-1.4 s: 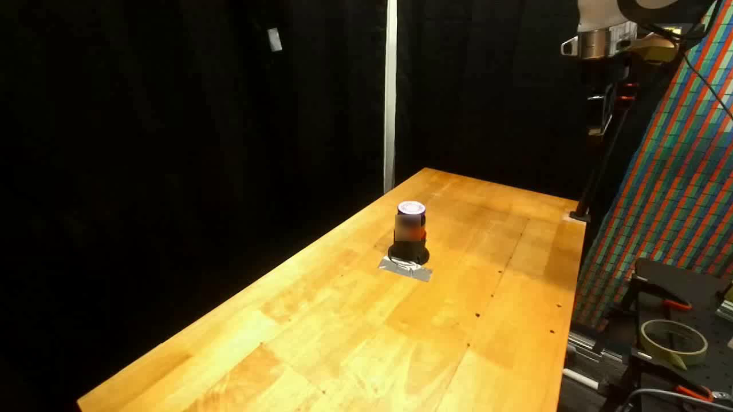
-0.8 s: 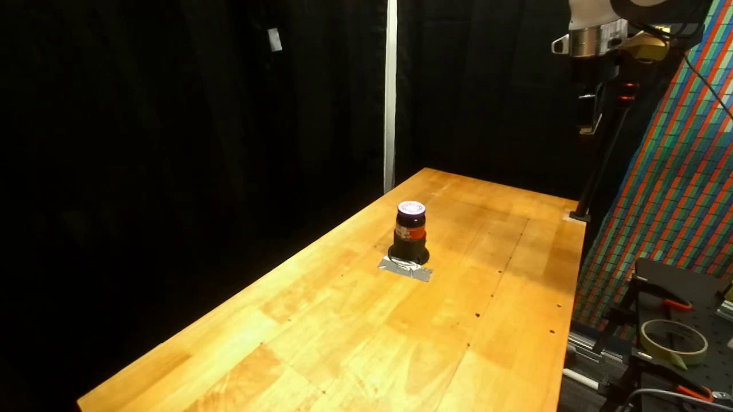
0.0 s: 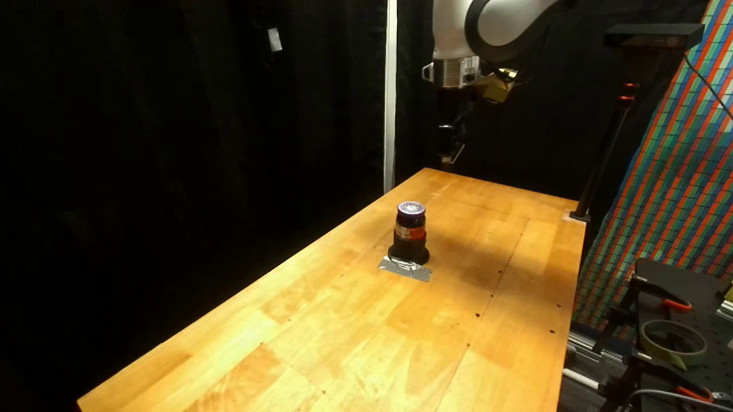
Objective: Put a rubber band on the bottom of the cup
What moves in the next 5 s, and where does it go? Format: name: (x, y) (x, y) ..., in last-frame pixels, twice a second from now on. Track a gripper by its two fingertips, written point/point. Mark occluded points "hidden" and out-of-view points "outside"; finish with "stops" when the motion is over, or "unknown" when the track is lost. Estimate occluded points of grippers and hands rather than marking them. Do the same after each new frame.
thin white rubber band: (452, 157) (412, 184) (401, 203) (401, 210) (407, 210) (413, 211) (417, 213) (419, 215) (420, 218) stops
gripper: (460, 152)/(451, 168) (418, 180)/(405, 194) (408, 199)/(393, 212) (408, 207)/(393, 220) (418, 209)/(404, 222) (430, 208)/(419, 220) (435, 214)/(424, 227) (437, 220)/(426, 234) (439, 227)/(432, 236) (441, 234)/(440, 236) (443, 235)/(442, 237)

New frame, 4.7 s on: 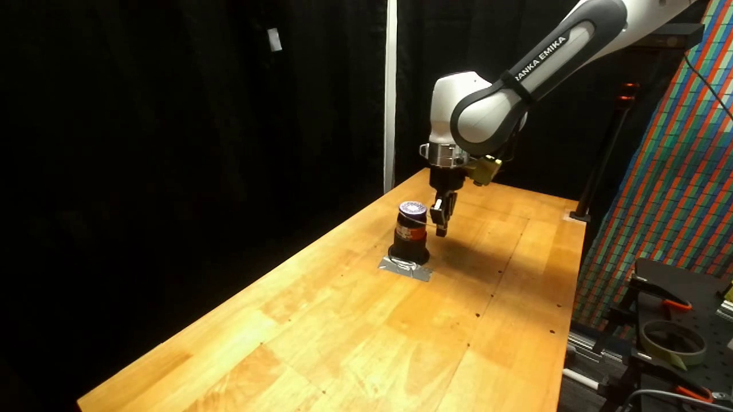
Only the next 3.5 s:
gripper: (442, 234)/(441, 236) (442, 235)/(441, 237) (437, 232)/(436, 233) (434, 223)/(432, 224) (436, 216)/(435, 217) (442, 215)/(441, 215) (443, 214)/(443, 214) (441, 207)/(440, 207)

